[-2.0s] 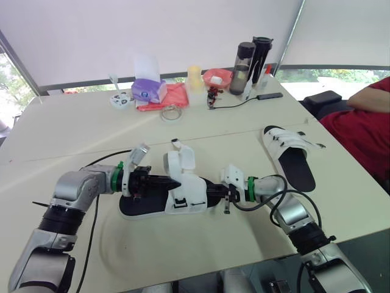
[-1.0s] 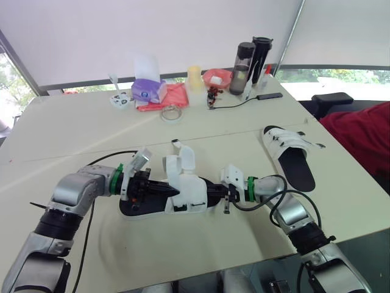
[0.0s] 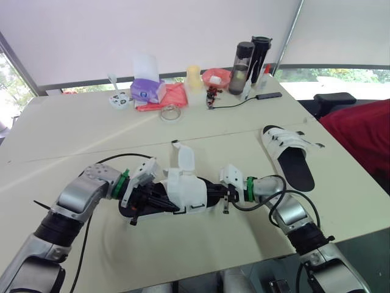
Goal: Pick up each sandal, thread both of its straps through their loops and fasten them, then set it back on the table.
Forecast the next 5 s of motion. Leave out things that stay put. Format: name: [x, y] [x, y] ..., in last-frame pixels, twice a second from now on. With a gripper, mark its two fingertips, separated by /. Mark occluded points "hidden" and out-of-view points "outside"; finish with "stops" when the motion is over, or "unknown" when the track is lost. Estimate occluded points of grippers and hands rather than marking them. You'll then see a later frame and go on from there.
left gripper: [180, 209]/[179, 210] [179, 212]/[172, 198] [167, 208]/[163, 190] [170, 239]/[162, 217] [188, 235]/[176, 215] [180, 227]/[179, 229] [173, 256]/[171, 257] [185, 250]/[182, 251] [183, 197]/[181, 199] [182, 177]/[180, 179] [180, 171]/[178, 173]

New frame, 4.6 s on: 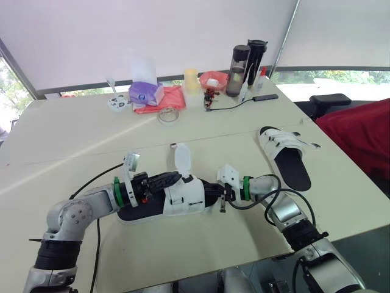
left gripper: [182, 175]/[180, 177] [179, 170]/[178, 171] [177, 164]/[175, 166] [173, 156]/[171, 158] [169, 146]/[167, 149] [168, 146]/[167, 149] [171, 153]/[169, 155] [173, 160]/[171, 162] [171, 147]/[168, 149] [168, 134]/[165, 136] [172, 131]/[169, 132]

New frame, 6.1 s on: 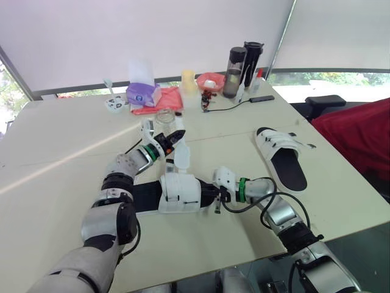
left gripper: [186, 130]/[182, 131] [194, 152]/[191, 153] [195, 168]/[192, 170] [185, 165]/[176, 161] [170, 161]/[152, 148] [174, 230]/[165, 209] [185, 226]/[178, 215] [195, 221]/[192, 221] [193, 207]/[191, 209] [196, 165]/[194, 167] [195, 181]/[193, 183]

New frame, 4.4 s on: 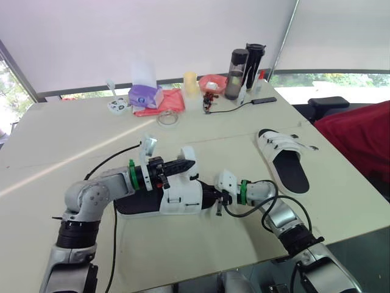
left gripper: [196, 162]/[194, 164] [197, 179]/[195, 181] [195, 187]/[193, 189] [195, 193]/[193, 195] [194, 199]/[192, 201] [193, 205]/[191, 206] [188, 216]/[184, 209] [182, 231]/[174, 210] [191, 229]/[180, 206] [194, 228]/[184, 207] [192, 227]/[186, 215]

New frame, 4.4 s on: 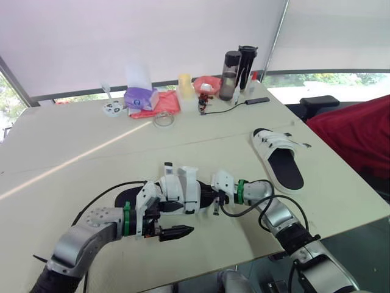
left gripper: [194, 228]/[183, 206] [193, 227]/[185, 214] [191, 226]/[187, 222] [185, 233]/[183, 234] [175, 250]/[174, 251] [194, 230]/[193, 231] [198, 198]/[193, 196] [202, 170]/[190, 164] [192, 148]/[178, 138] [193, 164]/[186, 155] [190, 162]/[188, 162]

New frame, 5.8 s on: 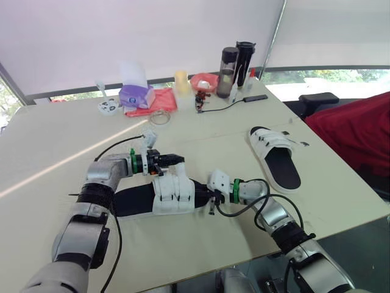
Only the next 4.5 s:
white sandal with black footbed: [161, 198] [160, 200] [158, 201] [159, 197] [160, 195] [163, 193] [169, 191] [168, 181] [159, 166] [151, 151]
left gripper: [185, 159]/[183, 160] [183, 173]/[178, 162] [176, 146]/[167, 133] [159, 185]/[150, 175] [167, 198]/[156, 190] [183, 191]/[175, 189] [191, 183]/[185, 184] [185, 169]/[179, 170] [173, 151]/[167, 151] [161, 132]/[155, 132]
right gripper: [185, 192]/[185, 195] [185, 192]/[185, 195] [185, 190]/[185, 193] [213, 186]/[213, 188] [226, 181]/[226, 184] [231, 179]/[231, 182] [230, 180]/[230, 182] [229, 177]/[229, 179] [229, 172]/[229, 174] [229, 166]/[229, 169]

